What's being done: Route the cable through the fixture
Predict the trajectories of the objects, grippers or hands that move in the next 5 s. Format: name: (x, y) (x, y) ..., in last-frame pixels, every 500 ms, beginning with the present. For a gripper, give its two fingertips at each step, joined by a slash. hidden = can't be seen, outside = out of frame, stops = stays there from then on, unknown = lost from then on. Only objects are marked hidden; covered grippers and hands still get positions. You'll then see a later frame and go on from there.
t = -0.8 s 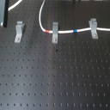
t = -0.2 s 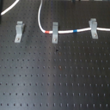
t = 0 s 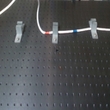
white cable with colored bands: (46, 33) (47, 33) (47, 34) (48, 33) (48, 33) (49, 33) stops
gripper: outside outside (18, 10)/(21, 8) (15, 12)/(17, 11) (13, 17)/(16, 16) (13, 22)/(16, 21) (15, 23)/(17, 22) (15, 23)/(18, 22) (14, 23)/(17, 21) (15, 21)/(17, 20) (15, 19)/(17, 17)

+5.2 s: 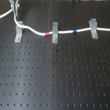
white cable with colored bands: (49, 33) (49, 31) (49, 31) (49, 31) (49, 32) (49, 30) stops
gripper: (15, 18)/(17, 16) (14, 17)/(17, 15) (13, 16)/(16, 15) (15, 20)/(17, 18) (15, 20)/(18, 19) (15, 20)/(17, 19) (14, 20)/(17, 19) (15, 21)/(17, 20) (15, 22)/(18, 21) (15, 23)/(18, 22) (14, 23)/(17, 21)

